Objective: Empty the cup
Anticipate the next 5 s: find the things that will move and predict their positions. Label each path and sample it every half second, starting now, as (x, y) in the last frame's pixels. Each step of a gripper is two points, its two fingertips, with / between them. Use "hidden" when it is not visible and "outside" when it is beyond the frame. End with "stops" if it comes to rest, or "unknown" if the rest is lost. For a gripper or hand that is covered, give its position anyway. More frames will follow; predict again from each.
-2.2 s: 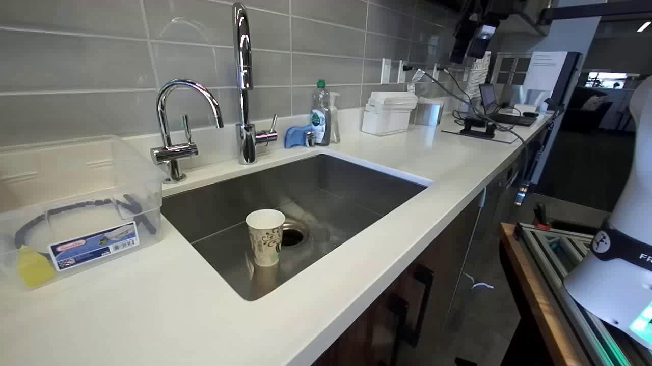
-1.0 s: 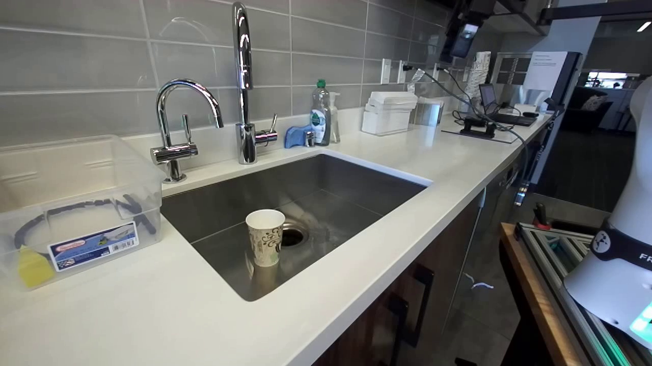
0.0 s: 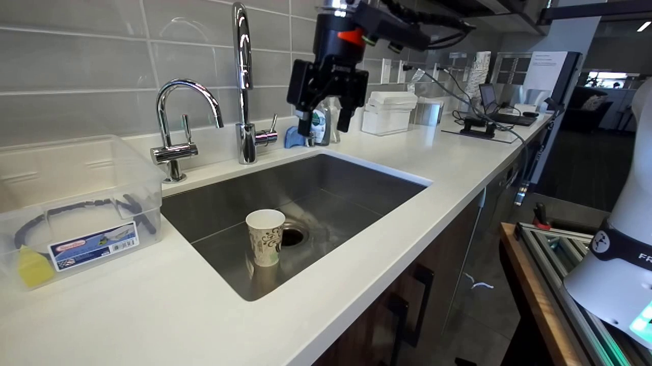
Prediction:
patterned paper cup: (266, 237) (266, 237) (266, 237) (266, 237) (266, 237) (266, 237) (266, 237) (266, 237) (266, 237) (268, 228) (267, 216)
gripper: (341, 131)/(306, 135) (305, 165)/(263, 172) (296, 179)/(254, 188) (287, 181)/(244, 186) (269, 199)/(229, 202) (257, 212)/(221, 215) (246, 220)/(233, 222) (249, 222)/(234, 225) (249, 230)/(239, 232) (255, 217)/(254, 218) (254, 198)/(252, 198)

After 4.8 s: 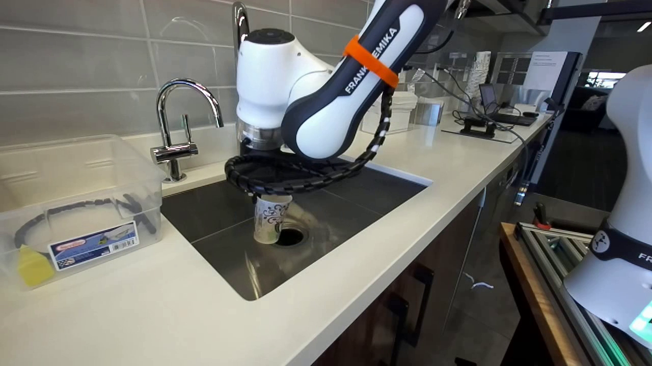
patterned paper cup: (271, 216) (260, 215) (248, 210) (239, 199) (239, 186) (237, 175) (233, 162) (233, 149) (236, 147) (235, 139) (234, 131)
gripper: (257, 201)/(255, 201) (249, 194)/(248, 194) (240, 189)/(238, 188) (233, 174)/(231, 173) (239, 160)/(238, 159) (241, 155)/(240, 154) (238, 141)/(237, 139) (243, 131)/(242, 130) (245, 130)/(245, 128) (245, 119)/(245, 117) (246, 111)/(245, 109)

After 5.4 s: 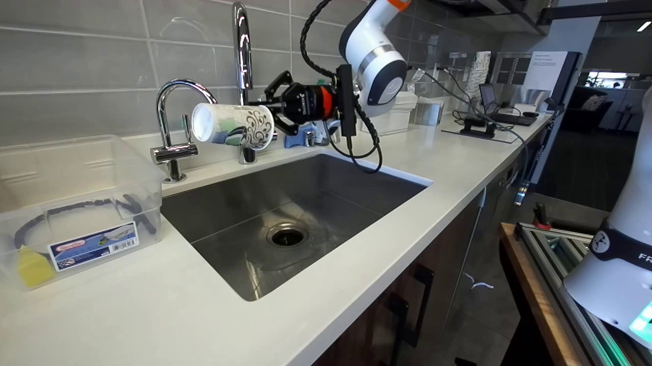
patterned paper cup: (233, 125) (234, 150) (238, 174) (278, 196) (314, 200) (315, 176) (307, 169) (290, 175) (260, 177) (210, 189) (149, 211)
gripper: (247, 111)/(247, 109) (246, 131)/(245, 129) (240, 152)/(239, 151) (268, 175)/(267, 174) (305, 185)/(304, 185) (301, 159)/(300, 160) (298, 155)/(297, 155) (276, 164)/(275, 165) (243, 160)/(242, 160) (194, 164)/(193, 165) (130, 187)/(129, 188)

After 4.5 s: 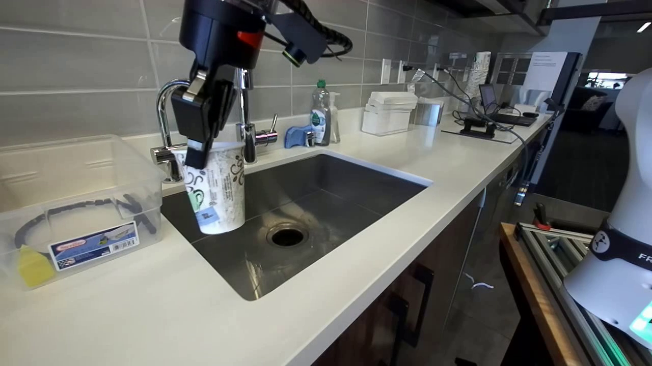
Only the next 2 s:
patterned paper cup: (214, 187) (153, 210) (132, 242) (122, 252) (119, 253)
gripper: (198, 164)/(197, 165) (134, 184)/(133, 186) (113, 222)/(112, 224) (95, 192)/(80, 216) (179, 125)/(154, 144)

